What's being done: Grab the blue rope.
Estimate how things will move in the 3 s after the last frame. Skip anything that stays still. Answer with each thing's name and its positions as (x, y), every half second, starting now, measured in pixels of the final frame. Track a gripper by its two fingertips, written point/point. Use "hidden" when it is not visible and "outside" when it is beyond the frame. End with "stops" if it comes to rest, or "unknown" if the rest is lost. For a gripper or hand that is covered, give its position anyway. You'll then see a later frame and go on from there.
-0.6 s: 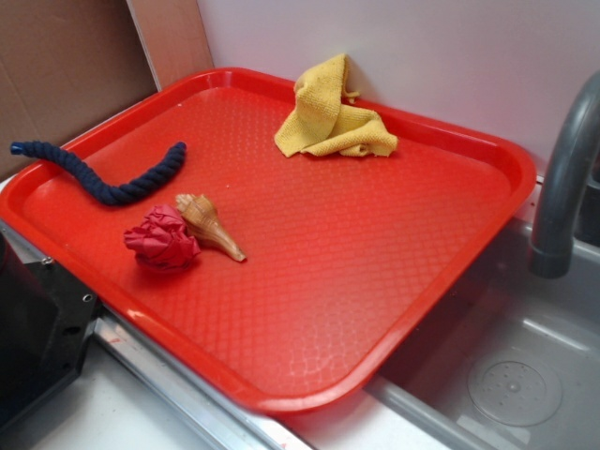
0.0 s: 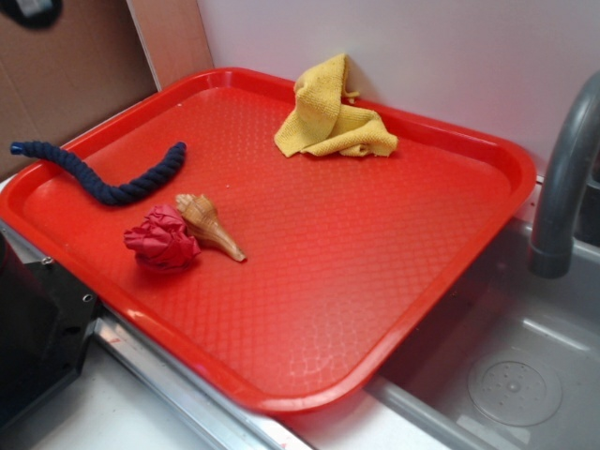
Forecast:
blue rope: (105, 186) (105, 186) (105, 186) (105, 186) (103, 162) (101, 132) (100, 114)
black robot gripper: outside outside outside (147, 175)/(176, 199) (130, 124)/(161, 144) (109, 60)/(141, 75) (97, 22)/(129, 34)

